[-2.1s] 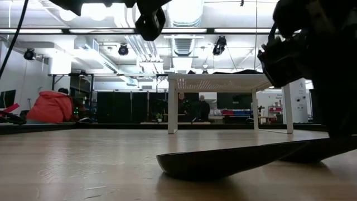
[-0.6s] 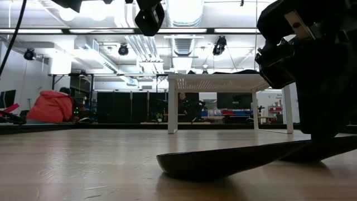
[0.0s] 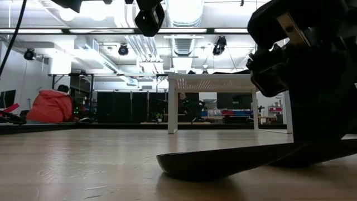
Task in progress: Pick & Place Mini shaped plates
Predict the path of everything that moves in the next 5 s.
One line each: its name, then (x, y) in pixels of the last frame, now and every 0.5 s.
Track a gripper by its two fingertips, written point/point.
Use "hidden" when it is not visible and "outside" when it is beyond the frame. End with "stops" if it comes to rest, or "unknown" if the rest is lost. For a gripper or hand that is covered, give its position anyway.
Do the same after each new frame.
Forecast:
black teardrop mini plate: (310, 153) (301, 145) (263, 114) (232, 47) (231, 14) (223, 3) (211, 1) (209, 1) (209, 1) (206, 1) (195, 6)
robot's left gripper: outside outside outside (191, 6)/(191, 1) outside outside outside outside outside outside (186, 4)/(186, 4)
robot's right gripper: (305, 149)/(313, 158) (294, 150)/(295, 150) (247, 117)/(247, 117) (233, 43)/(233, 43) (236, 7)/(236, 7) outside outside outside outside outside outside

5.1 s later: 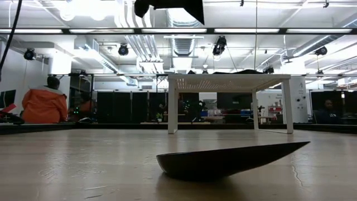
black teardrop mini plate: (193, 7) (182, 16) (182, 25) (187, 43) (190, 57) (191, 65) (191, 67) (191, 69) (191, 70) stops
robot's left gripper: (185, 4)/(185, 4) (175, 14)/(176, 14) (178, 24)/(178, 24) (184, 41)/(184, 41) (186, 56)/(186, 56) (183, 66)/(183, 66) (183, 67)/(183, 67) (182, 69)/(183, 68) (182, 70)/(183, 69) (182, 70)/(183, 68) (181, 71)/(185, 66)
robot's right gripper: outside outside (237, 25)/(237, 25) (242, 45)/(242, 45) (245, 58)/(245, 58) (244, 60)/(244, 60) stops

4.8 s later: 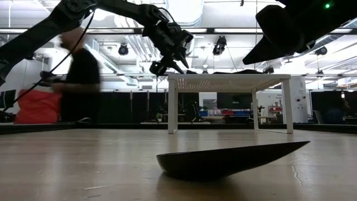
robot's left gripper: (181, 71)/(185, 66) (178, 64)/(182, 59) (184, 41)/(187, 35) (177, 14)/(178, 7) outside outside (145, 2)/outside outside outside outside outside
robot's right gripper: (244, 62)/(244, 62) (245, 63)/(245, 63) (246, 71)/(246, 71) (245, 70)/(246, 70) (238, 63)/(238, 63) (233, 60)/(233, 60) (239, 46)/(240, 50) (233, 54)/(243, 75) (204, 94)/(221, 119) (196, 85)/(214, 111) (219, 119)/(237, 138)

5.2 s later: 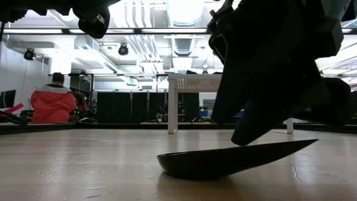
black teardrop mini plate: (230, 160) (225, 162) (217, 157) (199, 121) (188, 70) (195, 41) (202, 12) (198, 11) stops
robot's left gripper: outside outside outside outside (125, 2)/outside (139, 17)/(138, 10) (172, 26)/(174, 20) (179, 21)/(182, 13) (178, 27)/(182, 20) (179, 38)/(182, 30) (182, 30)/(185, 22)
robot's right gripper: (220, 119)/(236, 137) (221, 142)/(237, 158) (220, 153)/(229, 161) (194, 126)/(194, 126) (193, 62)/(193, 62) (211, 15)/(211, 15) (209, 10)/(209, 10) (204, 7)/(204, 7) stops

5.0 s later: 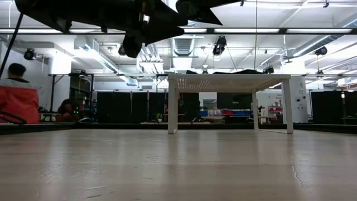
black teardrop mini plate: (197, 11) (196, 10) (195, 10) (194, 8) (194, 10) (192, 9) (192, 9) (191, 10) (185, 12) (172, 14) (178, 29)
robot's left gripper: (182, 30)/(185, 22) (183, 25)/(186, 17) (179, 26)/(183, 18) (176, 28)/(183, 15) (178, 28)/(185, 14) (179, 26)/(184, 17) (180, 21)/(184, 12) (181, 18)/(185, 12) (181, 16)/(181, 16) (168, 17)/(168, 17) (169, 28)/(169, 28)
robot's right gripper: (203, 6)/(204, 6) (204, 6)/(204, 6) (203, 3)/(203, 3) (200, 1)/(201, 1) (199, 4)/(199, 4) (198, 2)/(198, 2) (199, 0)/(199, 0) (199, 0)/(199, 0) (192, 3)/(195, 3) outside outside

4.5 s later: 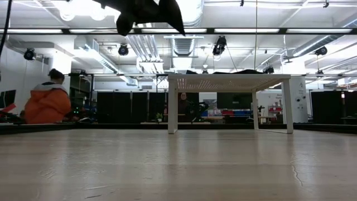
black teardrop mini plate: (172, 14) (178, 29) (184, 43) (189, 55) (189, 56) (190, 56) (190, 58) (190, 61) (191, 67) (191, 73) (191, 73)
robot's left gripper: (168, 17)/(168, 17) (169, 28)/(169, 28) (181, 45)/(181, 45) (182, 58)/(182, 57) (180, 60)/(180, 60) (183, 59)/(183, 59) (184, 60)/(184, 60) (184, 66)/(184, 66) (183, 67)/(185, 66) (183, 67)/(187, 62) (184, 66)/(187, 62)
robot's right gripper: outside outside outside outside (215, 24)/(225, 22) stops

